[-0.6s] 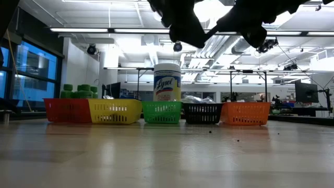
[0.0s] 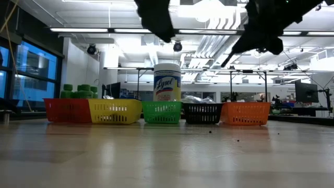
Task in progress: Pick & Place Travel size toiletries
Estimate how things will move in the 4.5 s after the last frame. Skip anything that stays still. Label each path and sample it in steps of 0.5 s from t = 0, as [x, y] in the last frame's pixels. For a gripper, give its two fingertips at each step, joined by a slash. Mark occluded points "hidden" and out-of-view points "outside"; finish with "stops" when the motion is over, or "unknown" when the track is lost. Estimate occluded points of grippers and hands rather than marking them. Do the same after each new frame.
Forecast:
thin dark toiletry stick: [229, 56] [237, 74] [244, 92] [250, 112] hidden hidden hidden hidden hidden hidden
robot's left gripper: [170, 43]/[174, 38] [158, 47]/[163, 42] [136, 44]/[141, 34] [113, 35]/[114, 22] [93, 32]/[91, 19] [84, 33]/[78, 19] [85, 37]/[75, 20] [88, 44]/[81, 29] [88, 47]/[81, 33] [88, 47]/[81, 33]
robot's right gripper: [232, 50]/[232, 51] [243, 70]/[244, 71] [246, 92]/[246, 93] [248, 96]/[253, 99] [243, 82]/[253, 89] [233, 13]/[235, 29] [235, 4]/[233, 23] [243, 18]/[240, 36] [244, 23]/[241, 40] [244, 25]/[241, 42]

